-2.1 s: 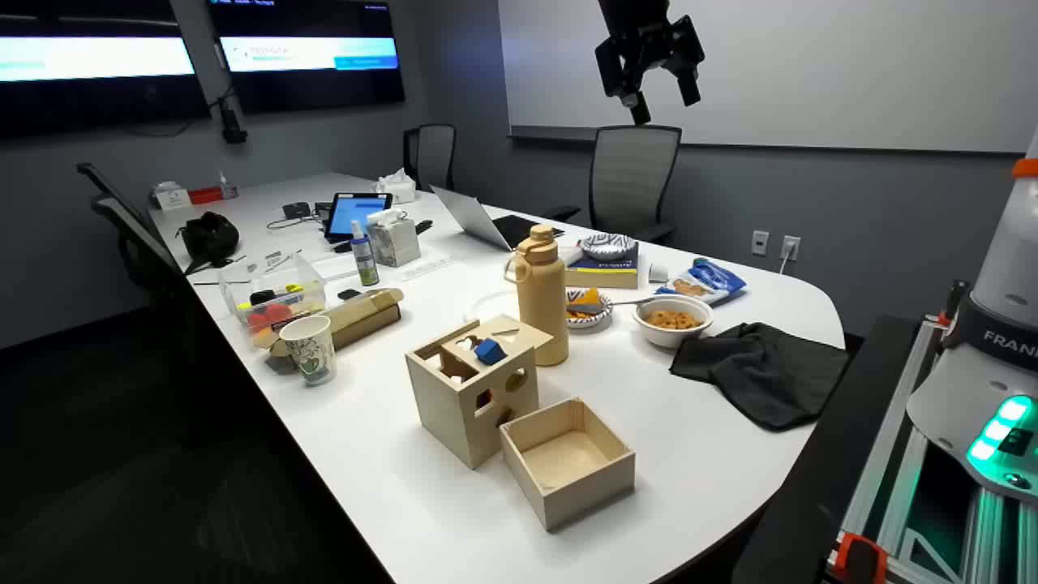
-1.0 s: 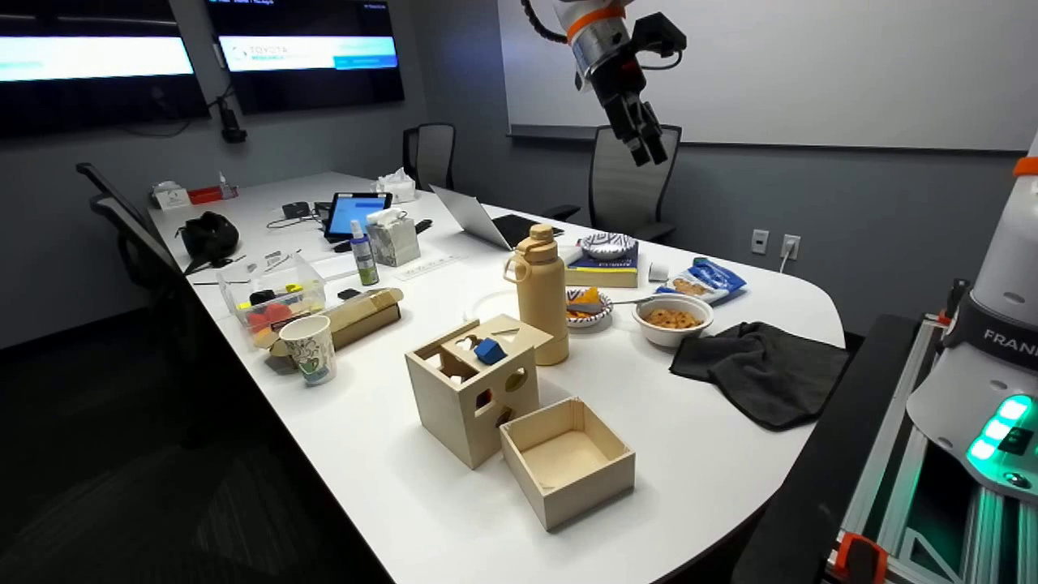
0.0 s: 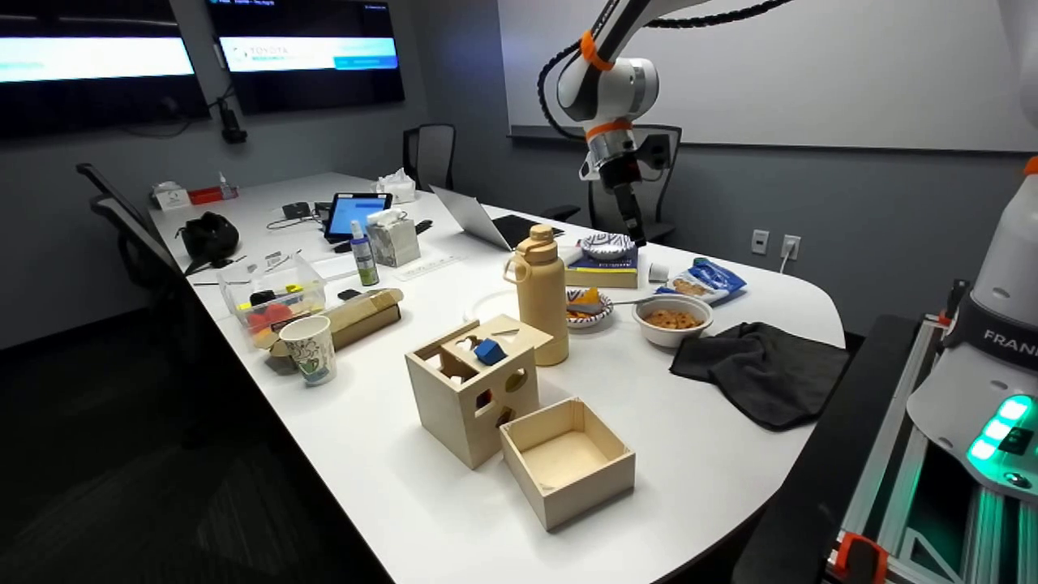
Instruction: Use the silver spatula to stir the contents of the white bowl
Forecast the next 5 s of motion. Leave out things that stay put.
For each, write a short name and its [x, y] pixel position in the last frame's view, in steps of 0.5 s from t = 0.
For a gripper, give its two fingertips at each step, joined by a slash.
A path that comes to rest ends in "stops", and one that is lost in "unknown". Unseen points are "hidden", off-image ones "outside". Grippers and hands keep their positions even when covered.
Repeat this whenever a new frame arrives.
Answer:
silver spatula: [607, 305] [607, 305] [607, 305] [607, 305] [607, 305] [607, 305] [606, 305] [605, 307] [606, 294] [607, 280] [615, 269]
gripper: [643, 247]/[639, 241] [642, 281]/[635, 274] [633, 299]/[625, 292] [633, 309]/[624, 301] [636, 308]/[627, 296] [634, 316]/[625, 302] [632, 320]/[623, 307] [632, 320]/[628, 314] [632, 317]/[631, 316] [634, 304]/[633, 303] [640, 270]/[639, 270]

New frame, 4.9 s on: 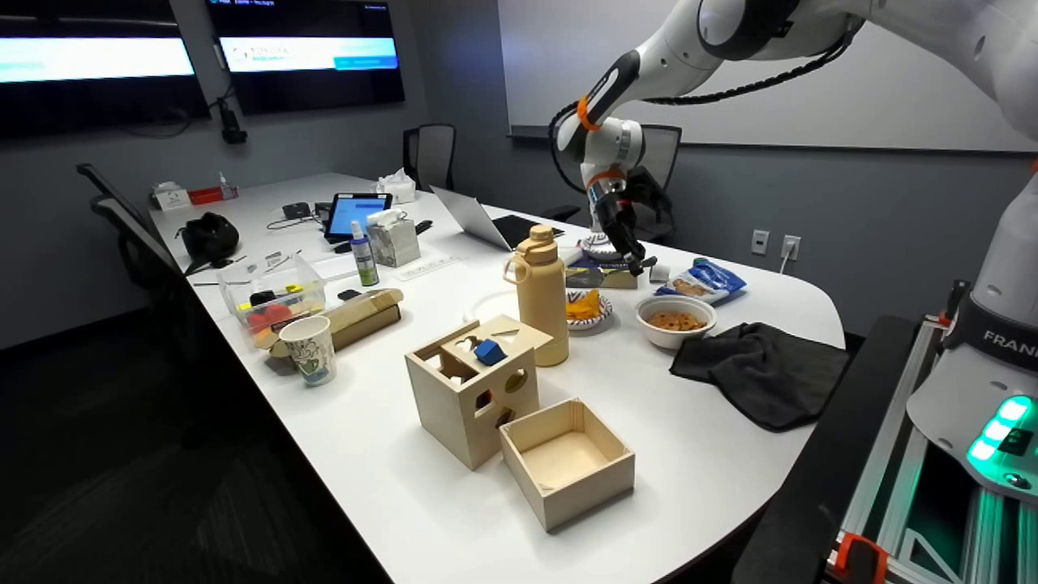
silver spatula: [608, 269] [636, 268] [663, 267] [693, 276] [717, 289] [712, 296] [708, 297] [695, 298] [684, 300] [680, 293] [694, 290]
white bowl of pretzels: [675, 321] [675, 321] [675, 321] [675, 321] [675, 321] [676, 321] [675, 321] [666, 320] [652, 324] stops
gripper: [640, 275]/[639, 274] [647, 257]/[646, 256] [691, 222]/[690, 222] [728, 245]/[727, 245] [749, 260]/[748, 261] [746, 268]/[744, 268] [737, 276]/[735, 276] [723, 281]/[722, 282] [717, 283]/[716, 283] [726, 268]/[724, 268] [735, 257]/[733, 257]

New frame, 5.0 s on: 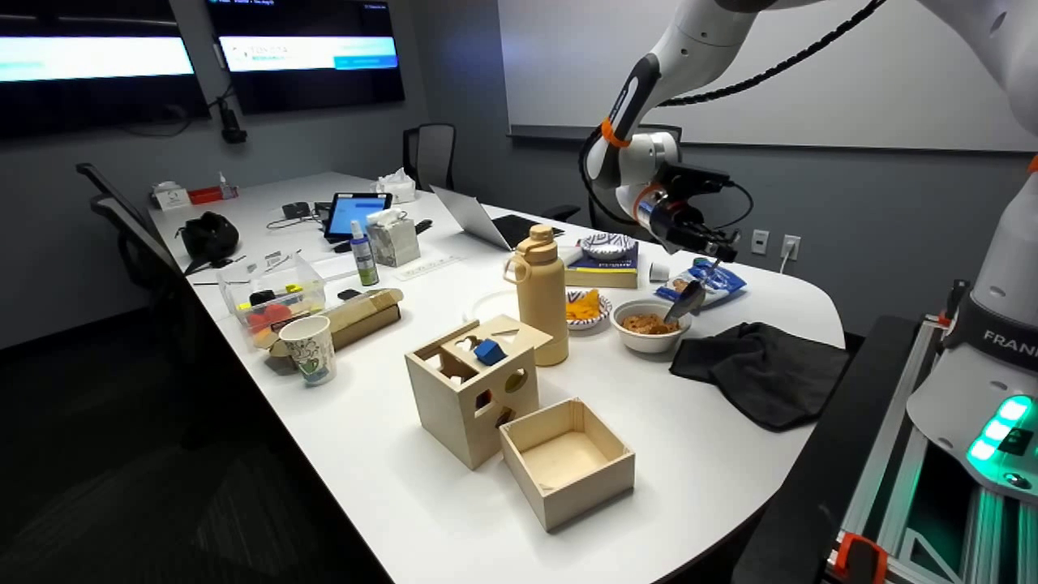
silver spatula: [694, 290] [689, 293] [684, 295] [670, 297] [663, 298] [667, 303] [671, 304] [672, 302] [662, 303] stops
white bowl of pretzels: [650, 326] [650, 326] [650, 326] [645, 326] [641, 328] [641, 329] [640, 329] [638, 329] [627, 330] stops
gripper: [735, 257]/[733, 257] [728, 261]/[726, 261] [715, 268]/[713, 268] [700, 277]/[698, 277] [698, 274]/[697, 273] [709, 264]/[708, 264] [713, 266]/[711, 266] [706, 271]/[704, 271] [694, 281]/[693, 281] stops

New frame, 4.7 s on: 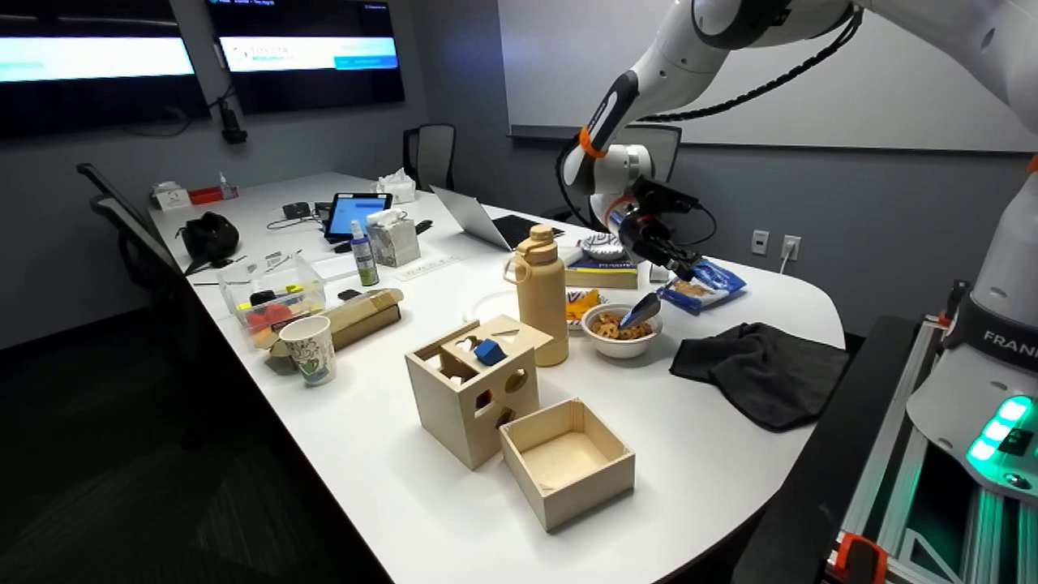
silver spatula: [652, 300] [660, 303] [669, 302] [665, 304] [660, 305] [664, 306] stops
white bowl of pretzels: [621, 331] [623, 331] [635, 335] [640, 336] [642, 336] [641, 336] [641, 336] [641, 336] [636, 338] stops

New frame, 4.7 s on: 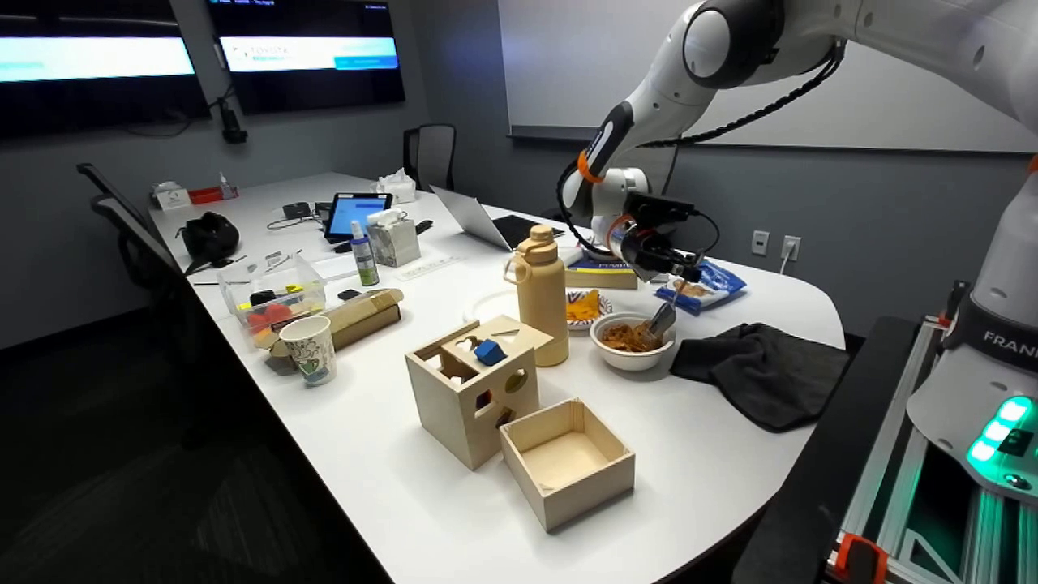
silver spatula: [668, 310] [667, 311] [667, 311] [656, 303] [643, 294] [630, 286] [613, 288] [603, 294] [597, 298] stops
gripper: [699, 276]/[698, 276] [697, 280]/[695, 280] [689, 281]/[688, 281] [689, 261]/[688, 261] [676, 255]/[674, 255] [651, 283]/[650, 283] [640, 290]/[638, 290] [629, 298]/[627, 298] [627, 304]/[625, 304] stops

